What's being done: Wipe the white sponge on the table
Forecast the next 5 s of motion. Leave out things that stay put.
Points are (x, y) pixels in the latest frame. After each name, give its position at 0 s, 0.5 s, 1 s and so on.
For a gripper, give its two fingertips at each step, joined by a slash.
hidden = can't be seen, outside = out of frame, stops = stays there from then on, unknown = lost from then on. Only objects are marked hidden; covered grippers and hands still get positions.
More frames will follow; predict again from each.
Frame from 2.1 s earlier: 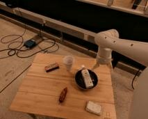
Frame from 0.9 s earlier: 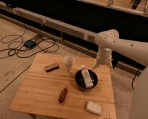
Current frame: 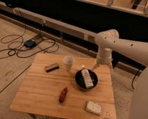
robot's right gripper: (93, 72)/(110, 72) (94, 72)/(111, 72) (96, 77)/(115, 77) (96, 87)/(114, 88) (98, 94)/(116, 97) (97, 101)/(116, 103) (93, 106)/(111, 106) (86, 108)/(104, 106) (83, 106)/(100, 104) (84, 106)/(101, 104) (89, 106)/(97, 106)

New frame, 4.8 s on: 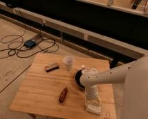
white sponge: (94, 107) (98, 108) (99, 107) (96, 103) (92, 101) (93, 108) (100, 108) (100, 102) (92, 101) (90, 108) (97, 110)
robot's right gripper: (87, 106)/(99, 105) (92, 106)/(94, 106) (94, 105)/(96, 105) (95, 98)/(96, 98) (87, 98)/(88, 98) (87, 106)/(88, 106) (97, 105)/(98, 105) (96, 97)/(97, 97) (87, 96)/(88, 97) (85, 106)/(86, 106) (95, 107)/(96, 107)

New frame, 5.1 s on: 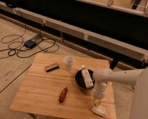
white sponge: (99, 110) (100, 103) (91, 100) (86, 108) (94, 114) (101, 108) (97, 104) (88, 103) (91, 110) (98, 111) (96, 105)
robot's right gripper: (97, 105)/(98, 105) (96, 96)/(97, 96) (85, 95)/(86, 96) (80, 104)/(81, 105) (90, 112)/(91, 112) (100, 102)/(101, 103) (91, 95)/(92, 96) (82, 99)/(83, 99) (86, 107)/(87, 108) (95, 106)/(96, 106) (89, 100)/(94, 101)

